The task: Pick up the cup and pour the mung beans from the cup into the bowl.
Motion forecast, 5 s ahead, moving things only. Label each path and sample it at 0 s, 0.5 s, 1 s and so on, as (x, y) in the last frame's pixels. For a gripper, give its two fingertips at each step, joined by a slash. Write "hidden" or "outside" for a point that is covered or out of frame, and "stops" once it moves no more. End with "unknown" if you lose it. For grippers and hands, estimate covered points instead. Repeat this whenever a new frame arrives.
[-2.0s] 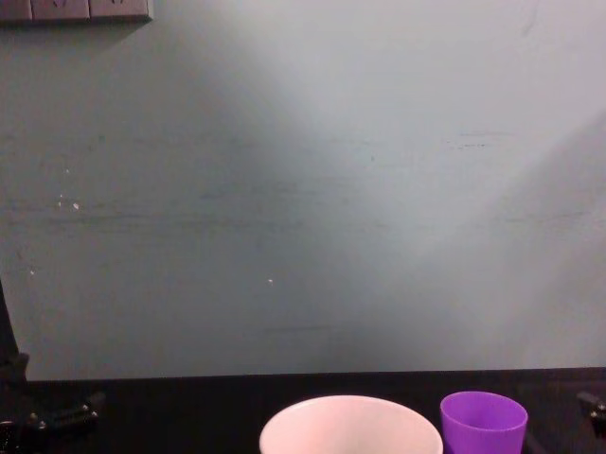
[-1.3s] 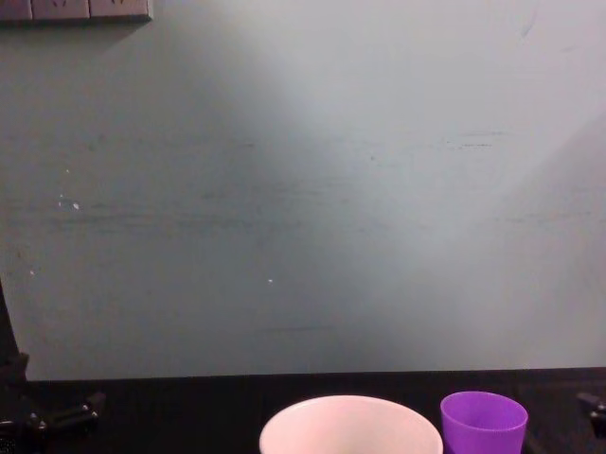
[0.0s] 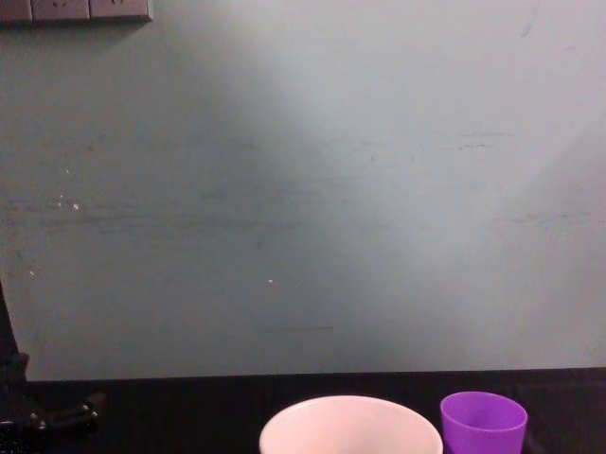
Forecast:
purple plastic cup: (482, 449) (482, 449) (482, 449) (482, 449) (482, 449) (482, 449) (486, 447) (496, 423) (509, 373) (508, 361) (508, 361)
right gripper: outside outside (476, 452)/(535, 434) (459, 452)/(519, 429) (445, 452)/(505, 424) (445, 452)/(501, 422) (450, 452)/(502, 423) (457, 427)/(514, 399) (469, 372)/(529, 349) (469, 359)/(530, 337) (469, 359)/(530, 337)

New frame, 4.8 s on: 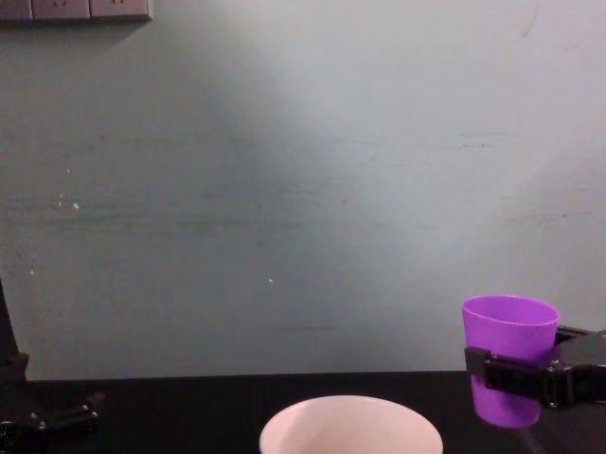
purple plastic cup: (508, 361) (508, 361) (508, 361) (508, 361) (508, 361) (508, 361) (508, 361) (508, 361) (508, 362) (502, 360) (480, 345)
right gripper: (469, 359)/(530, 337) (469, 359)/(530, 337) (469, 360)/(530, 337) (469, 360)/(530, 337) (469, 360)/(530, 338) (469, 360)/(530, 338) (469, 360)/(530, 338) (469, 360)/(530, 338) (468, 362)/(529, 337) (463, 363)/(523, 333) (445, 362)/(497, 313)

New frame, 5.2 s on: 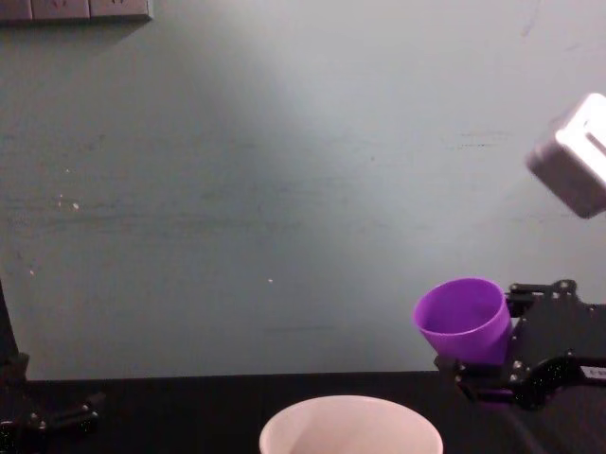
purple plastic cup: (472, 340) (450, 341) (425, 347) (401, 355) (395, 357) (388, 360) (384, 362) (382, 365) (381, 367) stops
mung beans: hidden hidden hidden hidden hidden hidden (379, 385) (377, 391) (376, 395) (374, 397) (373, 401)
right gripper: (438, 362)/(487, 305) (426, 376)/(457, 302) (409, 389)/(426, 304) (394, 398)/(397, 306) (391, 400)/(381, 315) (388, 402)/(366, 325) (386, 404)/(356, 332) (386, 407)/(355, 336) (386, 408)/(354, 338) stops

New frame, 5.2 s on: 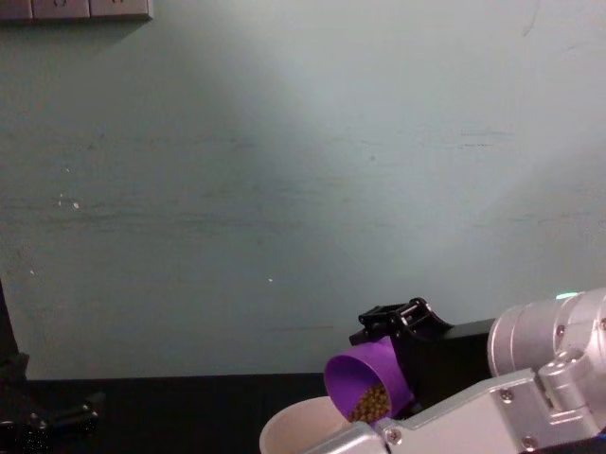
purple plastic cup: (378, 371) (375, 367) (373, 360) (367, 353) (390, 343) (421, 333) (452, 323) (472, 368) (493, 414) (501, 436) (502, 442)
right gripper: (386, 410)/(350, 340) (388, 405)/(347, 335) (390, 394)/(341, 331) (390, 376)/(327, 333) (402, 368)/(360, 319) (417, 363)/(406, 301) (432, 358)/(452, 283) (446, 389)/(481, 333) (460, 420)/(511, 383) (464, 435)/(525, 404) (461, 439)/(530, 405)

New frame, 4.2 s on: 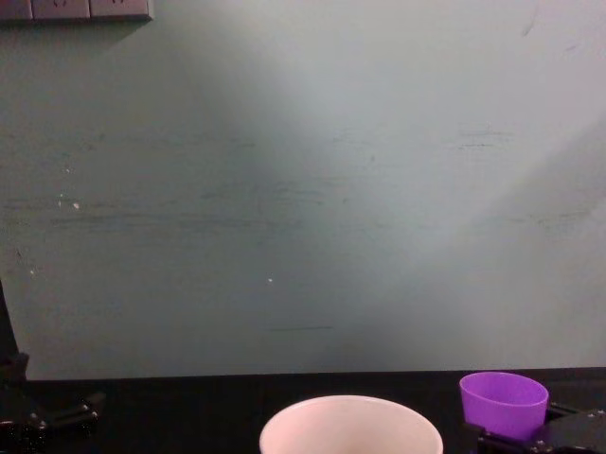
purple plastic cup: (501, 432) (501, 438) (502, 444) stops
right gripper: (466, 432)/(523, 403) (463, 436)/(527, 404) (460, 440)/(531, 406) (479, 415)/(549, 383) (515, 371)/(575, 342) (550, 327)/(601, 302) (563, 358)/(604, 330) (568, 389)/(604, 358) stops

